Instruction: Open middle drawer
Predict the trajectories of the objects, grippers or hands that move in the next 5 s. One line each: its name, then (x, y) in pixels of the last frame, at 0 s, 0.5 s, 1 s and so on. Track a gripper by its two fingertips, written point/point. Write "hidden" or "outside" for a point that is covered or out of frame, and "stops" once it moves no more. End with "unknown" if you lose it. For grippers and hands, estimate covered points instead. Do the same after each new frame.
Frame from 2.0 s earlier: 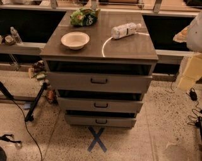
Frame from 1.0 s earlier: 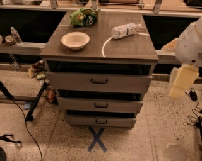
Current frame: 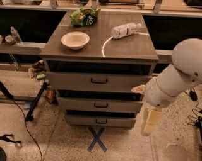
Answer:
robot gripper: (132, 90)/(145, 135) (131, 91)/(142, 136) (124, 94)/(132, 138) (120, 94)/(123, 133) (119, 95)/(120, 132) (119, 98)/(120, 133) (120, 100)/(121, 133) (120, 98)/(121, 129) (119, 96)/(121, 125) (119, 95)/(120, 124) (118, 97)/(119, 119)

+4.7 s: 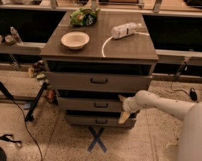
gray drawer with black handle: (100, 103) (100, 103) (99, 106) (99, 110) (99, 112) stops
robot gripper: (119, 95)/(120, 123) (118, 98)/(118, 117) (118, 106)/(118, 117) (119, 115)/(119, 121) (118, 118)/(119, 121) (117, 116)/(117, 120) (117, 114)/(118, 117) (117, 112)/(118, 115) (117, 114)/(117, 118) (115, 116)/(116, 119) (114, 117)/(114, 120)

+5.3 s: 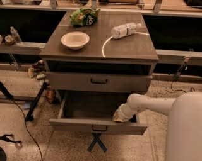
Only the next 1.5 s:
gray drawer with black handle: (98, 114) (98, 117) (98, 122) (98, 122)
robot gripper: (113, 118)/(114, 121) (113, 123)/(113, 127) (110, 133)/(110, 136) (110, 130)/(111, 134)

